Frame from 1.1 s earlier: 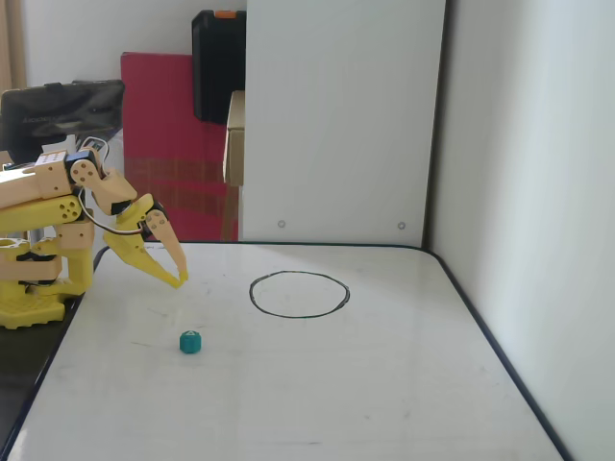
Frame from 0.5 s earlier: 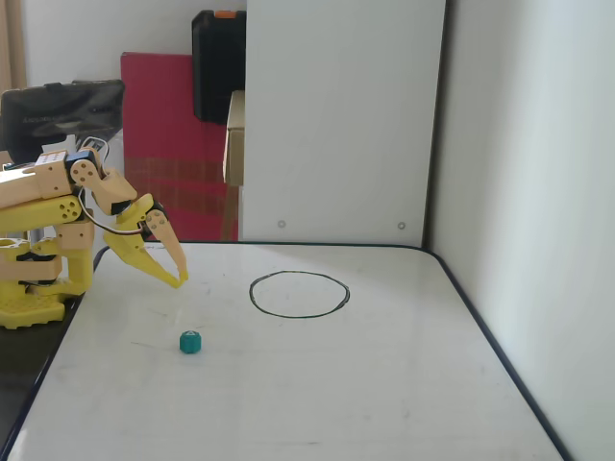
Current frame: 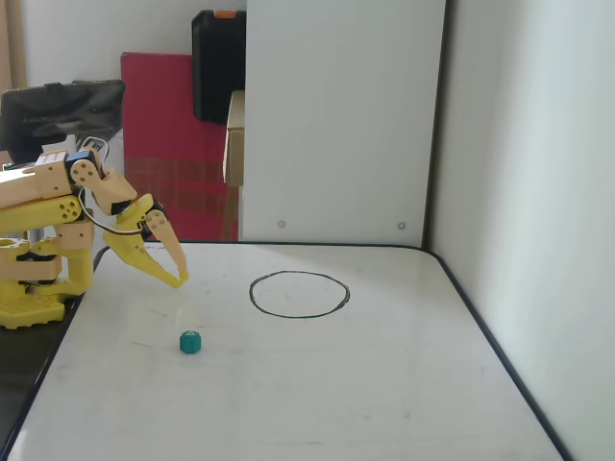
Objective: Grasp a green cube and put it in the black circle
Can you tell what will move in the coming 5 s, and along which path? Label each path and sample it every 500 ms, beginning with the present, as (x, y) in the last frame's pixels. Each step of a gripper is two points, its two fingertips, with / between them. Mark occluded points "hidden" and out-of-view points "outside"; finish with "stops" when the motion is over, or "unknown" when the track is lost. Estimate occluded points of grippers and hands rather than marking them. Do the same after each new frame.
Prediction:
green cube: (190, 342) (190, 342) (190, 342) (190, 342) (190, 342) (190, 342) (190, 342) (190, 342) (186, 341) (175, 337) (163, 333)
gripper: (184, 282)/(184, 282) (183, 283)/(183, 282) (181, 244)/(181, 244) (204, 233)/(212, 229) (195, 284)/(206, 282) (180, 311)/(191, 308) (177, 333)/(191, 329) (179, 338)/(194, 335) (182, 344)/(195, 340) (183, 345)/(187, 344) (176, 334)/(191, 331)

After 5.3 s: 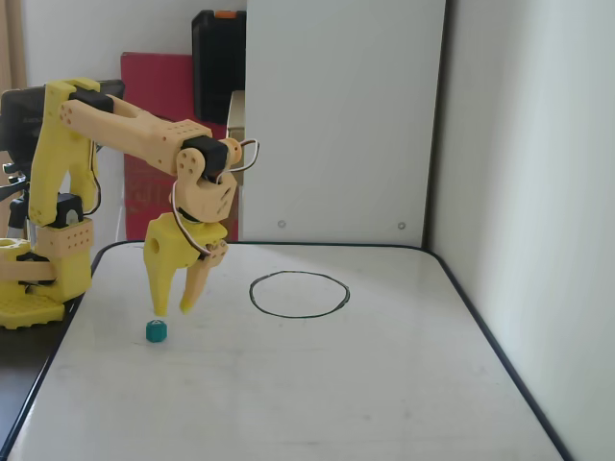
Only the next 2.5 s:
green cube: (157, 331) (155, 331) (156, 319) (201, 260) (271, 213) (292, 279)
gripper: (163, 319)/(177, 315) (149, 330)/(161, 327) (145, 335)/(151, 334) (198, 264)/(204, 263) (276, 214)/(281, 211) (290, 290)/(295, 288)

